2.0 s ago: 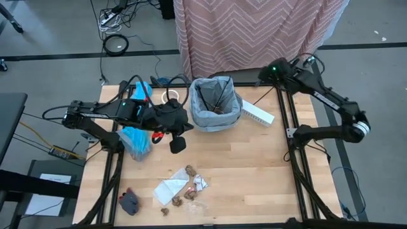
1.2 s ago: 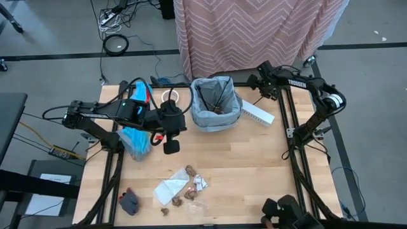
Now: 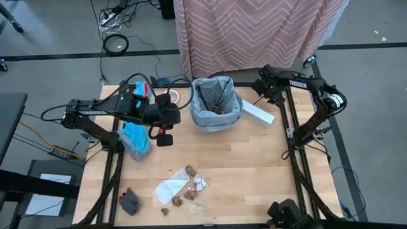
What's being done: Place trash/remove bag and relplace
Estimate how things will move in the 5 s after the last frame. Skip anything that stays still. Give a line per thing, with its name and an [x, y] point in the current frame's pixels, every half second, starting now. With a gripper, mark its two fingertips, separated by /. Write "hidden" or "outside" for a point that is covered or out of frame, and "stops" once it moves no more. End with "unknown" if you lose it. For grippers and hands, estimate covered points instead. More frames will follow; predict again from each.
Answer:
thin dark stick: [263, 96] [263, 96] [262, 95] [261, 94] [261, 94] [260, 96] [260, 99] [261, 103] [261, 106] stops
robot's left gripper: [177, 122]/[177, 122] [175, 122]/[175, 122] [173, 123]/[173, 123] [171, 122]/[171, 122] [177, 120]/[177, 120] [184, 117]/[184, 118] stops
robot's right gripper: [260, 98]/[266, 102] [259, 99]/[264, 104] [256, 100]/[256, 100] [243, 88]/[245, 89] [253, 88]/[256, 83] [258, 100]/[261, 96] [255, 101]/[256, 96] [256, 103]/[256, 102] [254, 99]/[254, 99] [245, 96]/[245, 95] [244, 103]/[246, 99]

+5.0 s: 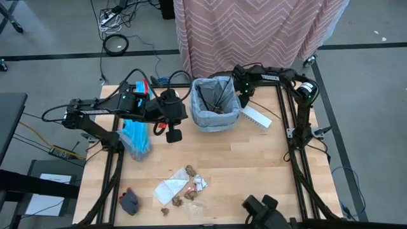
thin dark stick: [261, 107] [258, 105] [256, 99] [257, 91] [250, 75] [242, 52] [219, 88] [219, 96] stops
robot's left gripper: [187, 116]/[187, 117] [187, 117]/[187, 117] [187, 117]/[187, 117] [187, 117]/[187, 117] [187, 117]/[187, 117] [188, 117]/[188, 117] [188, 117]/[188, 117] [187, 119]/[187, 119] [179, 130]/[179, 131] [171, 139]/[171, 139] [171, 141]/[171, 141]
robot's right gripper: [244, 103]/[246, 99] [246, 97]/[246, 97] [246, 90]/[246, 90] [260, 89]/[260, 89] [252, 71]/[252, 71] [247, 40]/[247, 40] [212, 74]/[212, 74] [213, 84]/[216, 77] [217, 157]/[216, 149] [196, 171]/[198, 163] [191, 174]/[193, 166]

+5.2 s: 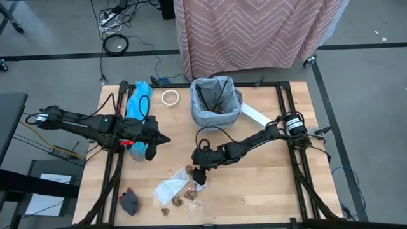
brown crumpled wad: [190, 170] [189, 167] [184, 160] [185, 160] [186, 160] [187, 161] [187, 161] hidden hidden hidden hidden
robot's left gripper: [171, 141]/[171, 141] [171, 141]/[171, 141] [171, 140]/[171, 140] [171, 138]/[171, 139] [171, 138]/[171, 139] [171, 138]/[171, 138] [171, 137]/[171, 137] [171, 136]/[171, 136] [171, 133]/[171, 133] [175, 136]/[175, 136] [174, 154]/[174, 156]
robot's right gripper: [190, 173]/[193, 165] [189, 174]/[192, 166] [189, 166]/[189, 166] [185, 165]/[185, 157] [185, 164]/[186, 154] [186, 163]/[186, 154] [189, 160]/[190, 159] [186, 151]/[186, 151] [206, 122]/[206, 122] [216, 96]/[216, 95] [222, 108]/[222, 93]

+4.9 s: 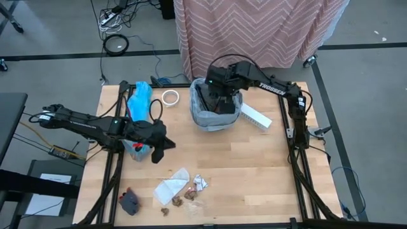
white paper napkin: [170, 187] [170, 187] [170, 188] [171, 189] [177, 181] [194, 142] [208, 113] [218, 100] [219, 105] stops
robot's left gripper: [175, 146]/[175, 148] [173, 167]/[172, 170] [179, 180]/[177, 184] [183, 182]/[182, 188] [187, 172]/[187, 172] [200, 138]/[200, 138] [207, 78]/[207, 78] [220, 94]/[220, 95] [216, 101]/[217, 108] [178, 174]/[176, 179] [175, 204]/[175, 210]
robot's right gripper: [223, 104]/[223, 90] [225, 107]/[223, 93] [242, 102]/[245, 87] [245, 109]/[249, 94] [248, 116]/[250, 102] [258, 107]/[260, 92] [260, 104]/[263, 90] [258, 110]/[260, 96] [257, 116]/[258, 101] [259, 121]/[259, 106] [252, 124]/[252, 109]

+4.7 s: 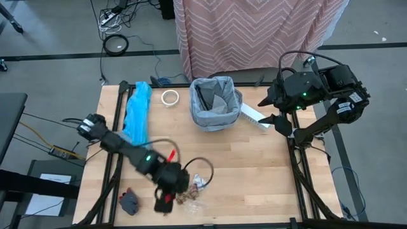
small brown scrap: [165, 211] hidden hidden hidden hidden hidden hidden hidden [200, 101] [205, 95] hidden
robot's left gripper: [176, 193]/[175, 199] [167, 209]/[167, 215] [161, 204]/[161, 210] [164, 207]/[164, 212] [170, 213]/[170, 218] [177, 212]/[177, 213] [180, 201]/[180, 201] [194, 146]/[194, 146] [198, 89]/[198, 89] [208, 100]/[209, 103] [199, 108]/[200, 114]
robot's right gripper: [259, 122]/[259, 107] [243, 139]/[242, 125] [221, 167]/[220, 155] [221, 171]/[220, 159] [222, 173]/[221, 161] [222, 168]/[222, 157] [225, 158]/[226, 147] [228, 145]/[230, 135] [228, 144]/[230, 133] [227, 143]/[230, 133] [223, 149]/[225, 139]

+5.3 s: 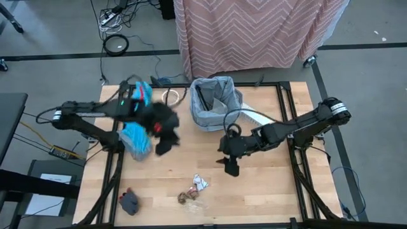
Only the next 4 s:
robot's left gripper: [180, 141]/[180, 146] [169, 173]/[170, 178] [167, 178]/[167, 183] [169, 176]/[169, 181] [170, 172]/[171, 177] [171, 169]/[172, 175] stops
robot's right gripper: [217, 162]/[218, 152] [201, 182]/[202, 173] [205, 192]/[205, 183] [206, 184]/[206, 183] [207, 149]/[207, 149] [215, 92]/[215, 92] [216, 97]/[218, 93] [203, 104]/[206, 93] [188, 176]/[188, 162]

